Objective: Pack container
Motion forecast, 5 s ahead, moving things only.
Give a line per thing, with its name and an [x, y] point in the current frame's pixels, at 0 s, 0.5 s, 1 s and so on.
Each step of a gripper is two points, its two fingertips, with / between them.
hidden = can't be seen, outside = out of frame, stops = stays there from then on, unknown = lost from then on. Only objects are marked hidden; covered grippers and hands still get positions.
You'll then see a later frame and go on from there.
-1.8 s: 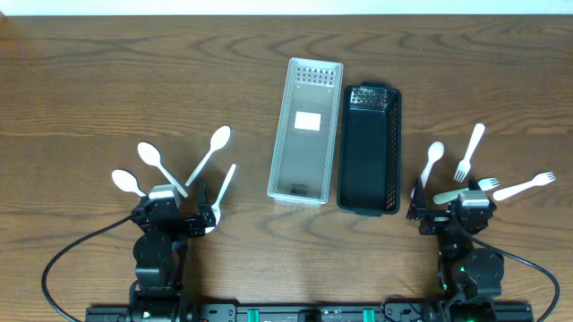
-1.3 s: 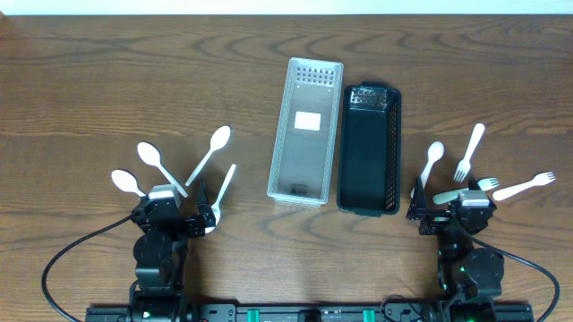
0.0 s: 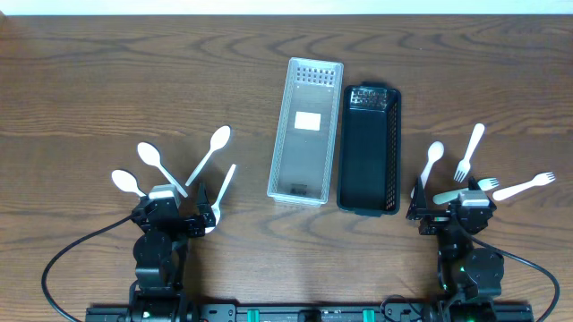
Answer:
black plastic basket: [369, 148] [369, 148] [369, 148] [369, 148] [369, 148] [369, 148] [369, 148] [367, 148] [358, 147] stops
robot's left gripper: [157, 189]/[202, 185] [157, 189]/[202, 185] [157, 189]/[202, 185] [157, 189]/[202, 185] [157, 193]/[202, 189] [138, 173]/[189, 165] [154, 158]/[186, 154] [166, 157]/[176, 156] [167, 158]/[177, 157] [160, 159]/[184, 156] [158, 159]/[187, 155]
robot's right gripper: [420, 179]/[469, 179] [420, 179]/[469, 179] [420, 179]/[469, 179] [419, 179]/[467, 180] [405, 189]/[447, 191] [423, 154]/[470, 161] [431, 132]/[432, 132] [401, 136]/[401, 136] [388, 131]/[389, 131] [401, 141]/[415, 144] [429, 148]/[453, 159]

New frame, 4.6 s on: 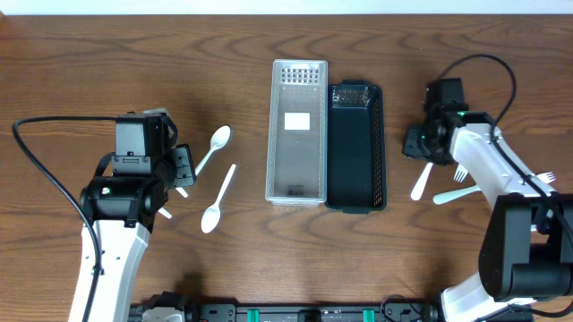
white plastic spoon: [428, 169] [428, 169] [428, 169] [426, 170] [423, 166] [420, 162] [388, 160] [355, 159] stops
robot's right gripper: [411, 148]/[426, 152] [429, 149]/[454, 161] [422, 144]/[448, 157] [424, 147]/[441, 155] [427, 149]/[438, 154] [423, 147]/[435, 152] [371, 105]/[384, 106] [346, 136]/[358, 135] [346, 109]/[381, 109] [478, 104]/[517, 131] [453, 146]/[489, 168]

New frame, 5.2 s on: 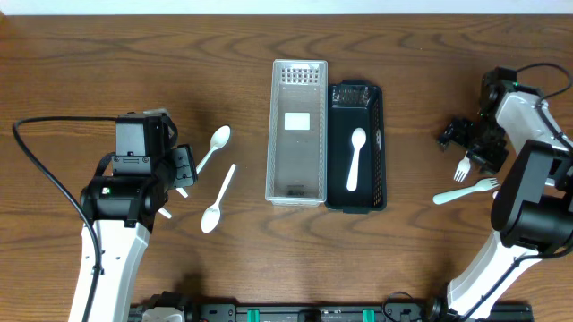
white plastic fork: [469, 153] [468, 153] [466, 150] [428, 122] [375, 106] [346, 133] [339, 139] stops
robot's right gripper: [448, 149]/[482, 170] [444, 156]/[468, 171] [451, 161]/[461, 167] [445, 161]/[453, 166] [359, 120]/[369, 121] [342, 147]/[353, 148] [351, 120]/[374, 124] [488, 116]/[513, 156] [481, 159]/[500, 197] [473, 161]/[492, 197] [470, 164]/[486, 194]

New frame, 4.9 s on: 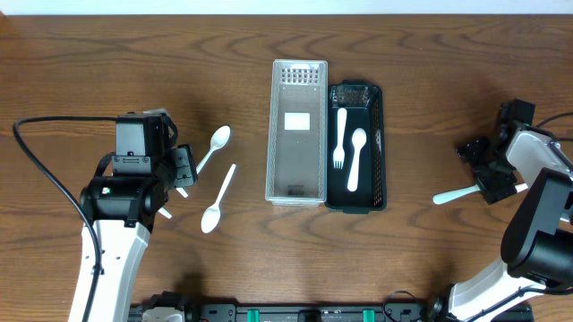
mint green plastic fork: [466, 191] [465, 188] [463, 186] [452, 174] [367, 129] [364, 153] [362, 168] stops
robot's right gripper: [469, 162]/[488, 197] [472, 171]/[482, 187] [475, 175]/[479, 182] [462, 164]/[464, 166] [369, 105]/[373, 106] [345, 136]/[364, 139] [390, 88]/[420, 100] [539, 122]/[563, 162] [552, 157]/[571, 196] [542, 160]/[561, 195] [540, 164]/[555, 191]

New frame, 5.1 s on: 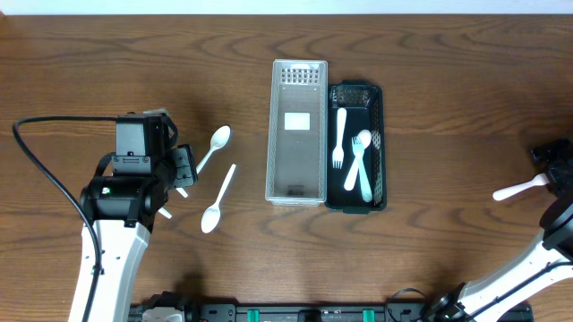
white plastic fork: [525, 186] [525, 186] [522, 185] [493, 162] [411, 134] [352, 140] [348, 144] stops
robot's left gripper: [157, 160]/[187, 156] [157, 160]/[188, 156] [157, 160]/[188, 156] [157, 160]/[187, 156] [153, 161]/[192, 155] [148, 161]/[197, 155] [148, 166]/[197, 160] [171, 178]/[217, 183] [195, 185]/[235, 196] [208, 195]/[245, 209] [220, 200]/[236, 206]
robot's right gripper: [540, 164]/[554, 191] [542, 170]/[550, 187] [542, 174]/[547, 184] [514, 163]/[520, 171] [411, 78]/[421, 81] [343, 118]/[362, 120] [341, 112]/[369, 113] [452, 75]/[490, 93] [457, 92]/[492, 111] stops

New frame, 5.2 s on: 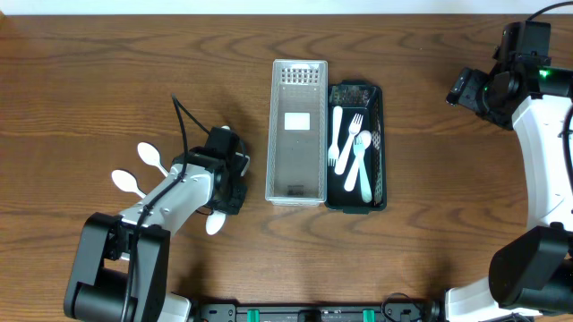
slim white plastic spoon: [225, 203] [226, 203] [249, 188] [273, 171] [298, 159] [307, 162] stops
slim white plastic spoon: [209, 154] [209, 154] [209, 154] [209, 154] [209, 154] [209, 154] [209, 154] [209, 154] [214, 148] [222, 137] [227, 131]
robot's left gripper: [224, 202]/[232, 205] [226, 202]/[227, 202] [249, 131]/[250, 132] [292, 141]/[293, 142] [279, 143]/[303, 147] [185, 99]/[230, 104] [182, 130]/[221, 140] [192, 147]/[225, 160] [207, 156]/[212, 158] [209, 157]/[211, 157] [270, 112]/[271, 112]

